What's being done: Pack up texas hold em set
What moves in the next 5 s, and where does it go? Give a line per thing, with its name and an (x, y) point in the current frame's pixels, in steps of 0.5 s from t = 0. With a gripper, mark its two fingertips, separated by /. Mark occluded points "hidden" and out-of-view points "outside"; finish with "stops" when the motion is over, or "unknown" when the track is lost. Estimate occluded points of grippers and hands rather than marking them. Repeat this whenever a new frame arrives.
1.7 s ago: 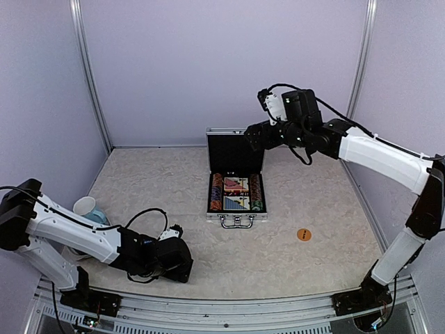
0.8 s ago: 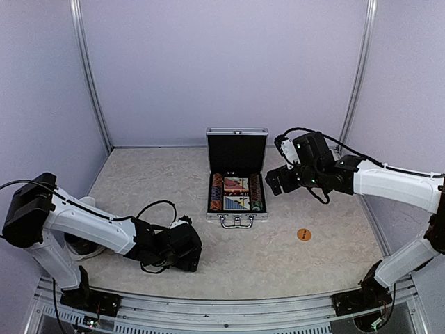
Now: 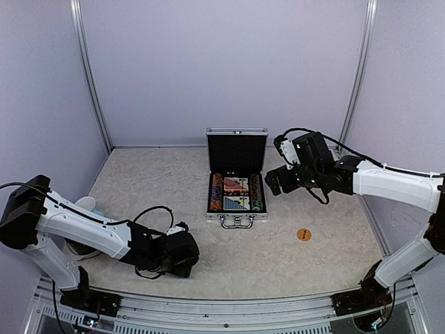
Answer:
robot's left gripper: (171, 259)/(191, 265) (173, 256)/(193, 262) (206, 216)/(226, 223) (234, 189)/(250, 196) (227, 185)/(242, 192) (229, 178)/(247, 187) (218, 179)/(243, 187) (177, 197)/(207, 205) (150, 215)/(180, 219) (145, 216)/(174, 220) (142, 218)/(172, 221)
robot's right gripper: (266, 179)/(292, 169) (267, 181)/(292, 170) (280, 173)/(306, 164) (291, 173)/(318, 165) (294, 176)/(321, 169) (294, 177)/(320, 172) (289, 204)/(314, 199) (292, 231)/(317, 228) (293, 234)/(311, 231) (295, 236)/(311, 233) (297, 236)/(309, 234)

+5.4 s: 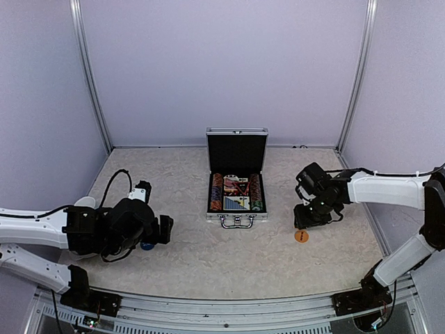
orange big blind button: (301, 236) (301, 236) (301, 236) (301, 236) (302, 236) (304, 236) (215, 243) (130, 250) (110, 258) hidden (110, 258)
robot's left gripper: (143, 218)/(172, 221) (146, 220)/(176, 223) (144, 221)/(174, 226) (140, 221)/(170, 224) (138, 222)/(167, 224) (138, 222)/(167, 225) (138, 222)/(167, 225) (138, 224)/(167, 227) (137, 232)/(166, 234) (125, 261)/(155, 255) (102, 261)/(123, 241)
robot's right gripper: (295, 225)/(308, 223) (270, 211)/(283, 207) (288, 230)/(308, 224) (296, 239)/(314, 234) (296, 239)/(313, 234) (297, 237)/(309, 233) (294, 234)/(306, 231) (275, 202)/(288, 198) (249, 217)/(266, 208) (231, 220)/(249, 207) (231, 219)/(248, 205)

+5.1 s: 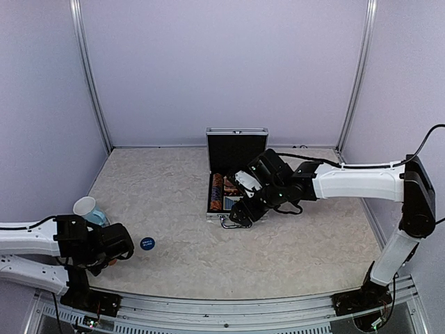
orange big blind button: (110, 258) (110, 258) (110, 258) (120, 252) (135, 243) (144, 238) stops
blue small blind button: (147, 244) (147, 244) (147, 244) (155, 243) (167, 241) (173, 241) stops
robot's left gripper: (100, 261)/(121, 241) (96, 261)/(117, 242) (102, 263)/(122, 247) (112, 257)/(126, 247) (124, 248)/(135, 242) (139, 231)/(152, 223) (137, 236)/(158, 227) (137, 236)/(158, 228) (133, 242)/(155, 233) (134, 240)/(154, 235) (136, 241)/(154, 237)
robot's right gripper: (230, 219)/(247, 205) (231, 220)/(247, 206) (231, 218)/(248, 204) (232, 215)/(248, 201) (233, 213)/(250, 199) (235, 212)/(253, 198) (236, 212)/(253, 198) (236, 212)/(254, 199) (237, 215)/(255, 201) (240, 214)/(258, 201) (241, 212)/(259, 199)

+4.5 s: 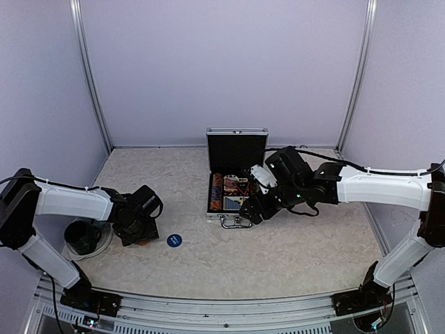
orange big blind button: (143, 239) (143, 239) (145, 239) (149, 239) (156, 238) (156, 238) (156, 238) (156, 238) (164, 229) (188, 214) (220, 205)
robot's left gripper: (134, 240)/(154, 235) (137, 241)/(154, 237) (139, 240)/(152, 237) (142, 233)/(155, 231) (143, 234)/(162, 233) (148, 239)/(167, 237) (149, 238)/(164, 237) (150, 238)/(163, 237) (155, 230)/(169, 228) (183, 211)/(197, 209) (216, 203)/(230, 201)
robot's right gripper: (240, 214)/(258, 201) (241, 212)/(259, 199) (241, 212)/(260, 199) (242, 212)/(260, 199) (242, 211)/(261, 198) (242, 211)/(261, 198) (242, 211)/(261, 198) (242, 211)/(262, 198) (243, 211)/(263, 198) (255, 209)/(275, 197) (266, 206)/(287, 195)

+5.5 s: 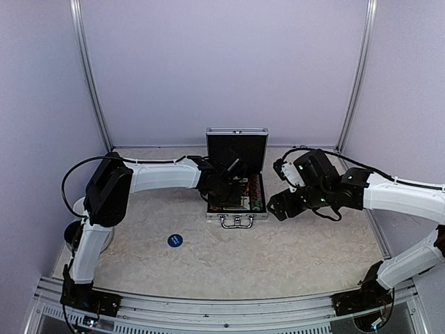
blue small blind button: (175, 241) (175, 241) (175, 241) hidden hidden hidden hidden hidden (185, 240) hidden hidden
robot's left gripper: (225, 202)/(238, 202) (223, 200)/(243, 199) (197, 204)/(223, 204) (161, 244)/(190, 248) (162, 243)/(187, 247) (165, 243)/(188, 245) (166, 242)/(188, 244) (173, 238)/(194, 240) (181, 234)/(201, 237) (173, 238)/(196, 241) (174, 240)/(195, 244)
robot's right gripper: (268, 207)/(289, 196) (270, 207)/(291, 197) (270, 209)/(291, 198) (266, 211)/(287, 201) (268, 209)/(288, 199) (268, 209)/(288, 200) (267, 209)/(288, 200) (267, 213)/(287, 204) stops

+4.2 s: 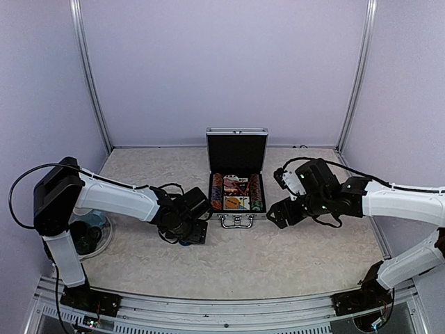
robot's left gripper: (181, 234)/(203, 237) (172, 239)/(195, 242) (175, 240)/(195, 243) (178, 239)/(192, 241) (178, 237)/(192, 240) (177, 236)/(196, 239) (179, 239)/(194, 241) (183, 237)/(194, 239) (181, 236)/(193, 238) (177, 238)/(197, 242) (180, 240)/(195, 242)

